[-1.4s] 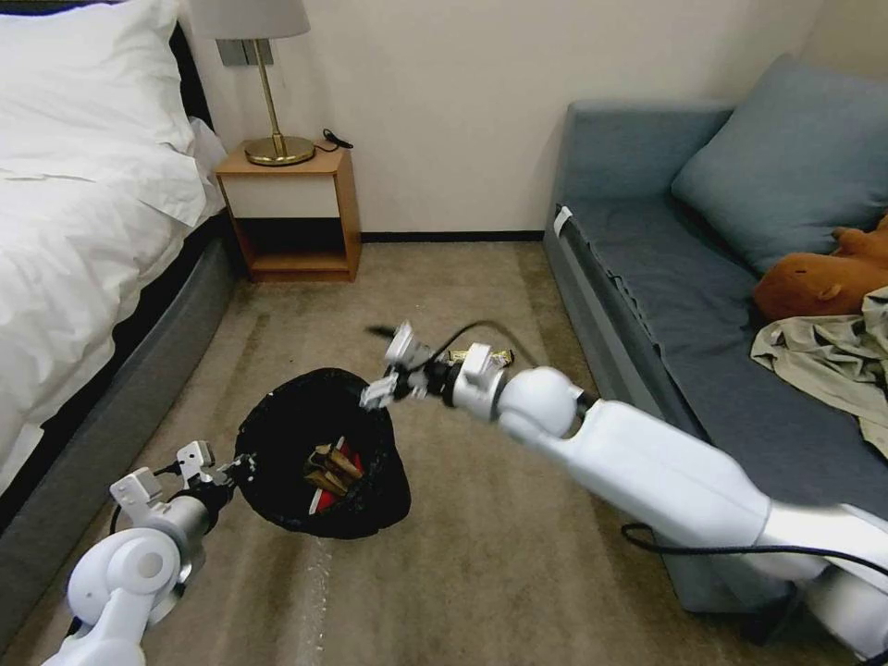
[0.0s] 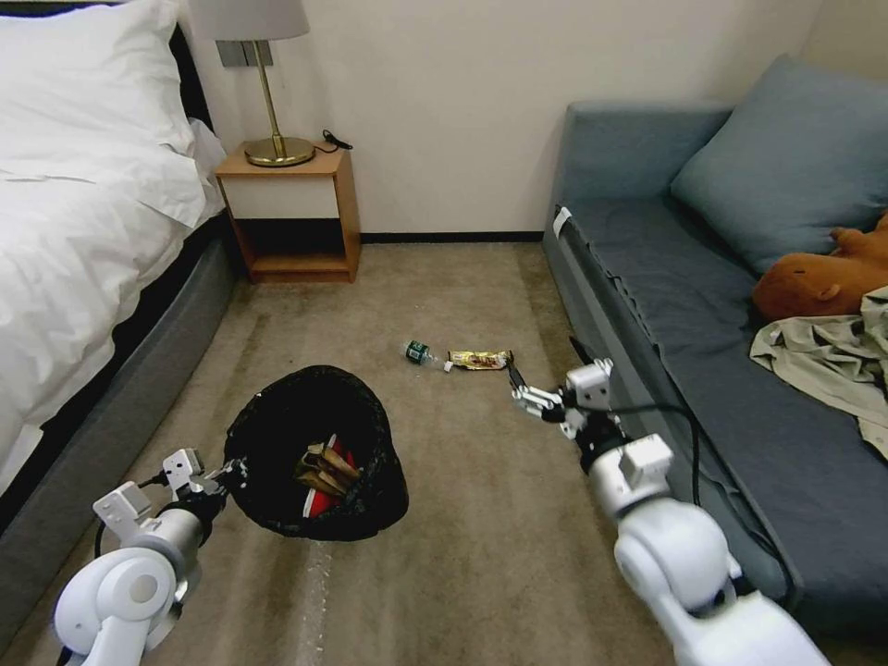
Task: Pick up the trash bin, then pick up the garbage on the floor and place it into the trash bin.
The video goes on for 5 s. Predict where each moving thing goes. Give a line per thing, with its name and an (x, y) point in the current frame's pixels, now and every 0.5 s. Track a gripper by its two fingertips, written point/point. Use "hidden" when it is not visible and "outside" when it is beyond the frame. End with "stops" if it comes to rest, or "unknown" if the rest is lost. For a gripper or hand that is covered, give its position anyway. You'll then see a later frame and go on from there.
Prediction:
trash bin with black liner: (316, 454) (314, 449) (312, 444) (310, 441) (309, 440) stops
gold snack wrapper: (480, 361) (480, 361) (480, 361) (480, 361) (480, 361) (480, 367) (480, 374) (481, 385) (483, 399) (484, 419) (487, 444)
clear plastic bottle with green label: (426, 357) (426, 357) (426, 357) (426, 357) (426, 357) (424, 363) (423, 369) (423, 380) (422, 395) (422, 414) (420, 438)
robot's left gripper: (248, 455)/(250, 454) (245, 450)/(247, 449) (244, 445)/(245, 444) (242, 442)/(243, 442) stops
robot's right gripper: (577, 346)/(513, 366) (589, 380)/(522, 396) (583, 383)/(517, 401) (580, 387)/(514, 405) (583, 389)/(517, 407) (584, 392)/(518, 410) (581, 393)/(516, 411) (579, 393)/(514, 412) (577, 395)/(513, 413) stops

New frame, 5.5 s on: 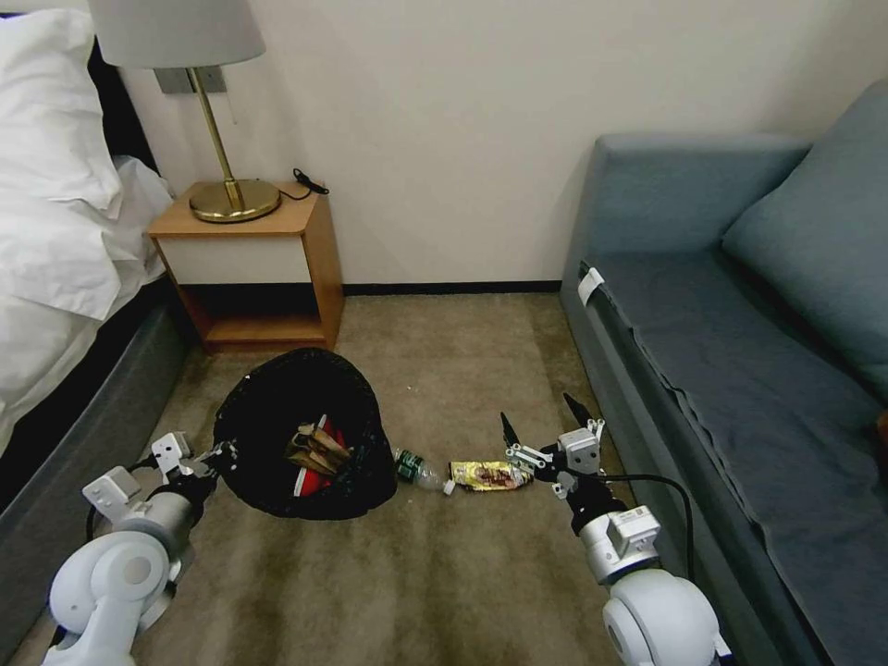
gold snack wrapper: (491, 476) (494, 498) stops
clear plastic bottle with green label: (420, 472) (419, 493) stops
robot's left gripper: (238, 436)/(239, 436) (239, 436)/(240, 435) (243, 428)/(244, 428) (250, 426)/(251, 425) stops
robot's right gripper: (568, 399)/(505, 418) (566, 398)/(504, 417) (554, 391)/(504, 424) (530, 404)/(497, 441) (519, 438)/(494, 469) (536, 454)/(515, 477) (526, 469)/(510, 486) (526, 474)/(507, 492) (540, 481)/(518, 501) (536, 489)/(515, 509) (539, 492)/(515, 511)

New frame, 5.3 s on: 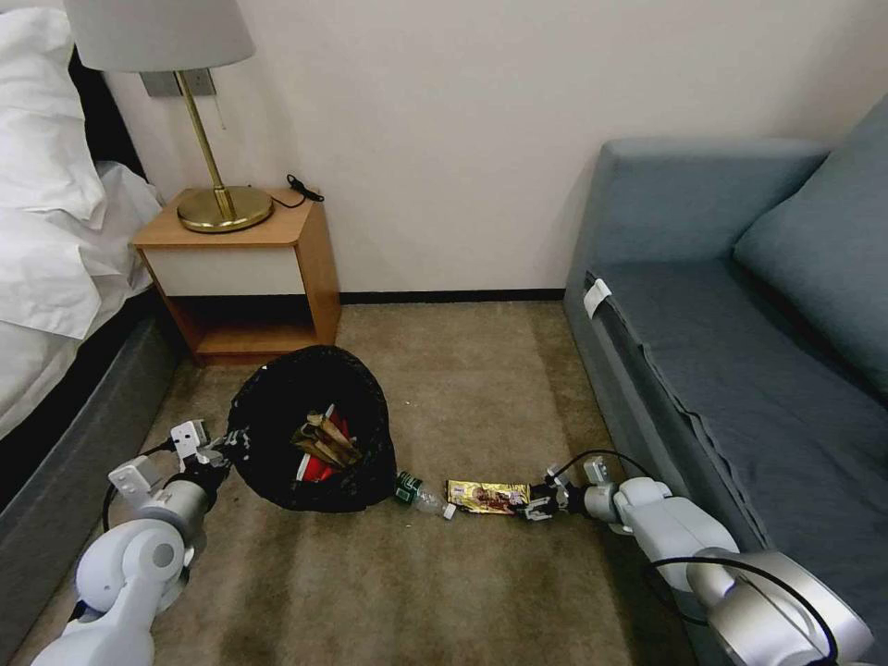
trash bin with black liner: (312, 430) (311, 431) (311, 434) (313, 437) (320, 438) (336, 439) (353, 439) (368, 441) (379, 443) (380, 448) (381, 453)
gold snack wrapper: (490, 497) (485, 493) (484, 486) (492, 470) (516, 402) (485, 345) (440, 293) (390, 294) (337, 374) (333, 424) (360, 430)
robot's left gripper: (250, 423)/(252, 422) (250, 425)/(251, 424) (249, 428)/(250, 427) (252, 430)/(254, 430) (259, 431)/(260, 430) (282, 432)/(283, 431) (302, 427)/(303, 427) (312, 425)/(313, 425) (322, 421)/(323, 421) (321, 430)/(323, 430) (322, 431)/(323, 430)
robot's right gripper: (533, 491)/(512, 507) (524, 497)/(515, 504) (520, 502)/(520, 502) (528, 476)/(528, 476) (556, 408)/(556, 408) (566, 314)/(566, 314) (515, 263)/(515, 263) (455, 307)/(455, 308) (421, 369)/(421, 369) (392, 422)/(392, 422) (421, 418)/(421, 418)

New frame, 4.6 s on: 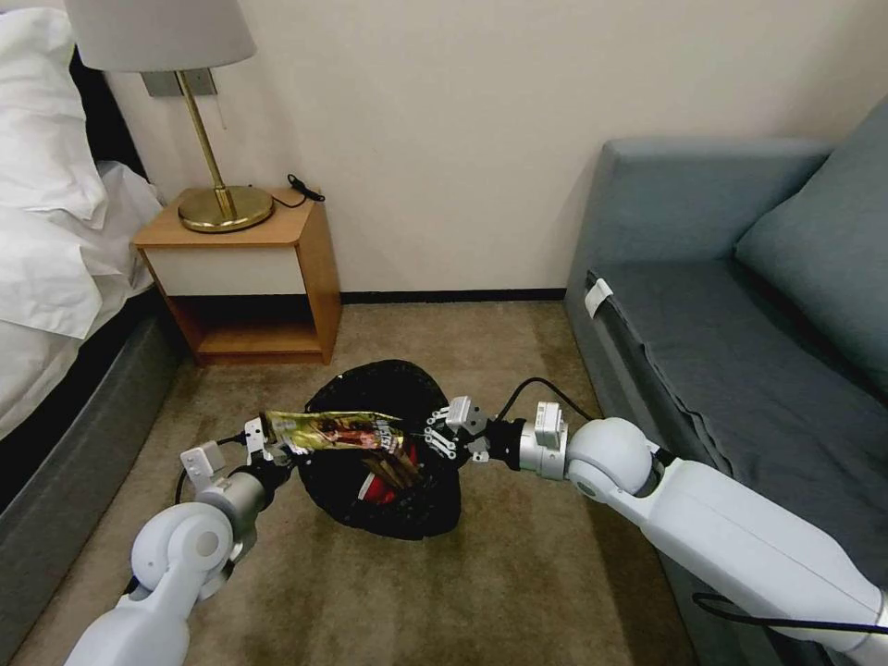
trash bin with black liner: (380, 450) (382, 454) (377, 454) (355, 443) (320, 426) (297, 422) (287, 421) stops
gold snack wrapper: (334, 433) (366, 429) (370, 456) (352, 463) (320, 449) (298, 446) (288, 445) stops
robot's left gripper: (321, 430)/(322, 430) (323, 433)/(324, 432) (317, 434)/(318, 434) (293, 431)/(294, 430) (253, 420)/(254, 419) (233, 418)/(235, 418) (223, 419)/(224, 418) stops
robot's right gripper: (396, 424)/(396, 424) (424, 416)/(424, 416) (430, 399)/(420, 425) (463, 325)/(434, 376) (501, 330)/(469, 372) (473, 387)/(448, 429) (454, 425)/(433, 467) (445, 453)/(429, 494) (442, 470)/(426, 509) (458, 479)/(444, 517) (448, 484)/(434, 522)

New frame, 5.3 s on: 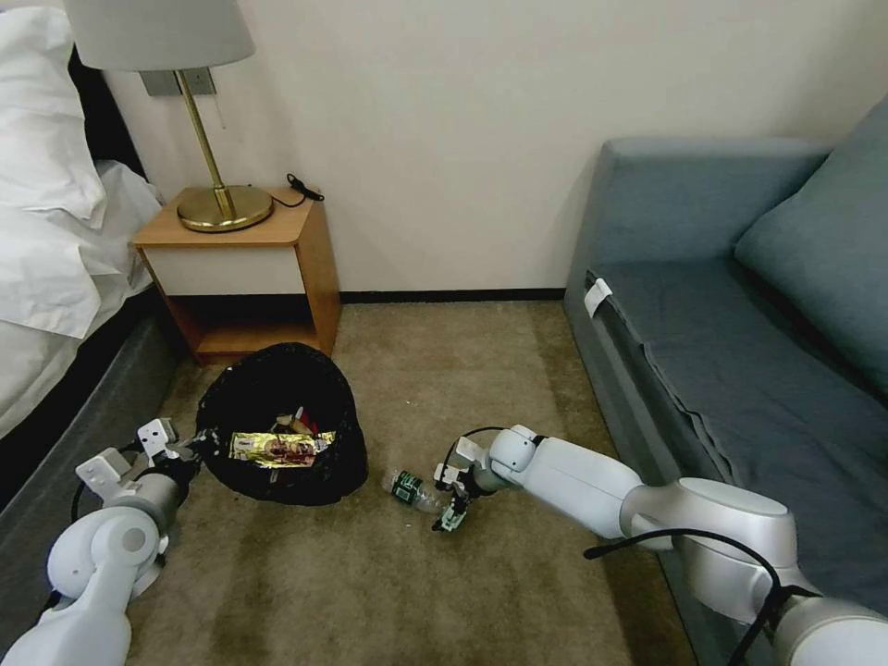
trash bin with black liner: (282, 425) (283, 426) (284, 426) (285, 424) (281, 416) (292, 421) (316, 437) (330, 442) (339, 440) (347, 438) (347, 436)
gold snack wrapper: (282, 448) (283, 450) (284, 450) (285, 448) (281, 440) (291, 445) (314, 459) (327, 465) (336, 463) stops
clear plastic bottle with green label: (419, 493) (419, 493) (419, 493) (425, 477) (458, 436) (476, 365) (473, 280) (403, 230) (332, 272) (305, 361) (299, 406)
robot's left gripper: (219, 425)/(220, 424) (220, 426)/(221, 426) (221, 425)/(223, 424) (223, 424)/(224, 424) (217, 415)/(218, 415) (229, 422)/(230, 421) (257, 435)/(258, 434) (272, 440)/(274, 439) (278, 437)/(279, 436) (286, 436)/(287, 435) (286, 433)/(287, 432)
robot's right gripper: (450, 489)/(436, 527) (446, 498)/(436, 524) (447, 504)/(443, 515) (452, 491)/(448, 501) (493, 454)/(487, 463) (518, 388)/(511, 396) (494, 299)/(485, 308) (434, 260)/(424, 271) (363, 313)/(353, 328) (342, 405)/(334, 420) (342, 441)/(334, 457)

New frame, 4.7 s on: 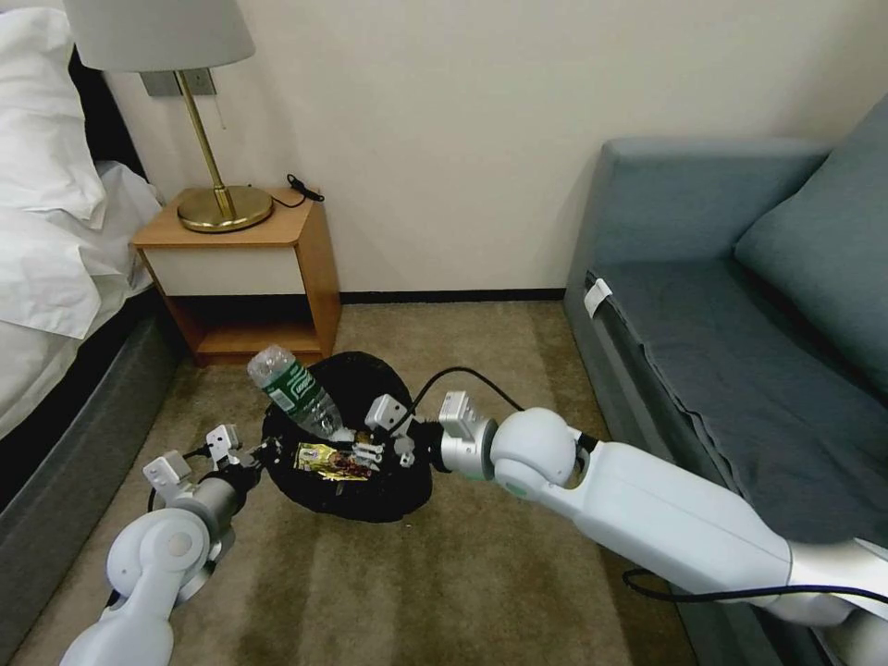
trash bin with black liner: (347, 437) (347, 436) (343, 436) (339, 438) (330, 458) (326, 475) stops
gold snack wrapper: (343, 462) (343, 461) (344, 456) (346, 452) (332, 472) (327, 484) stops
clear plastic bottle with green label: (298, 395) (300, 413) (326, 448) (347, 476) (330, 488) (325, 498) stops
robot's left gripper: (285, 435)/(287, 434) (286, 433)/(287, 432) (283, 432)/(285, 432) (277, 441)/(278, 440) (265, 464)/(266, 463) (259, 480)/(260, 479) (256, 480)/(258, 479) (260, 480)/(262, 479) (254, 482)/(273, 467) (219, 478)/(265, 450) (202, 427)/(259, 414)
robot's right gripper: (342, 429)/(333, 445) (343, 445)/(335, 461) (356, 420)/(334, 465) (387, 341)/(353, 397) (421, 334)/(383, 389) (479, 316)/(434, 364) (527, 325)/(474, 361) (571, 345)/(513, 376) (590, 366)/(530, 397) (603, 381)/(539, 412) (615, 389)/(548, 414)

